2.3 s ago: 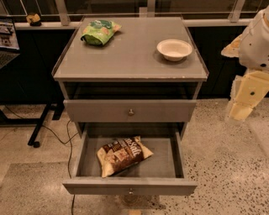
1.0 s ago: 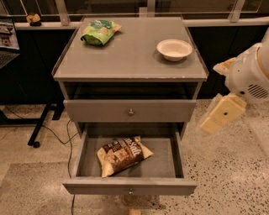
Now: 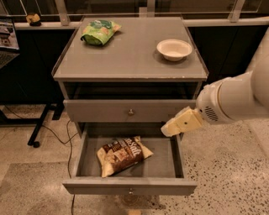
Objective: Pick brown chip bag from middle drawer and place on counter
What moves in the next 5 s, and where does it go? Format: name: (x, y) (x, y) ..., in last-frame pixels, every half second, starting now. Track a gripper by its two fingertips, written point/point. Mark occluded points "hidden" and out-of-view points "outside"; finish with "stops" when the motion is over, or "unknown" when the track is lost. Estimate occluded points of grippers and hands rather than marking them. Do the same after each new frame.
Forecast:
robot gripper: (164, 133)/(167, 124) (160, 135)/(163, 126) (156, 136)/(159, 127) (155, 148)/(158, 139) (155, 160)/(157, 151) (154, 168)/(157, 160) (152, 167)/(155, 159) (149, 165)/(153, 157) (148, 164)/(151, 156) (145, 160)/(148, 152) (143, 159)/(146, 152)

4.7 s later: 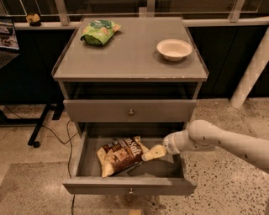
robot gripper: (143, 159)/(146, 151) (143, 159)/(146, 151) (141, 157)/(144, 149) (139, 156)/(142, 148) (137, 156)/(141, 148) (136, 156)/(140, 148) (135, 156)/(138, 148) (137, 154)/(139, 149) (139, 153)/(140, 149) (139, 152)/(140, 149) (141, 151)/(142, 148)

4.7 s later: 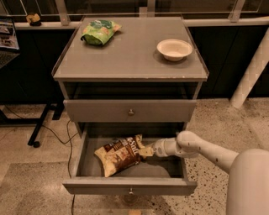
brown chip bag: (121, 155) (126, 153) (129, 152) (132, 151) (134, 151) (134, 144) (134, 141) (133, 139) (131, 134) (128, 125) (127, 113)
robot gripper: (139, 152)/(140, 149) (142, 150)/(143, 147) (144, 148)/(145, 145) (146, 148)/(148, 145) (148, 147)/(149, 144) (148, 140)/(149, 136) (147, 135)/(149, 132) (146, 133)/(148, 130) (145, 127)/(146, 123) (143, 117)/(144, 113) (142, 103)/(143, 99)

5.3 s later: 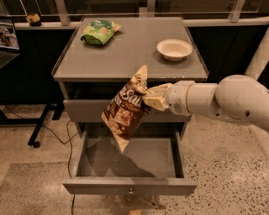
brown chip bag: (127, 108) (124, 104) (120, 90) (115, 71) (111, 52) (110, 51) (111, 48) (115, 41) (116, 39) (117, 40) (116, 42)
robot gripper: (142, 99)/(144, 94) (140, 95)/(141, 90) (136, 78)/(137, 73) (130, 55)/(132, 50) (125, 33)/(127, 27) (124, 32)/(126, 27) (124, 30)/(125, 25) (126, 23)/(128, 18) (128, 18)/(130, 14) (128, 19)/(130, 15) (128, 22)/(129, 18)

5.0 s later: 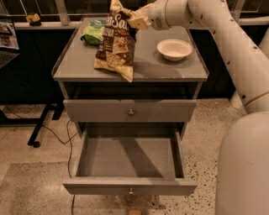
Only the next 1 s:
robot gripper: (128, 22)/(129, 18) (127, 24)/(130, 17) (124, 29)/(132, 13)

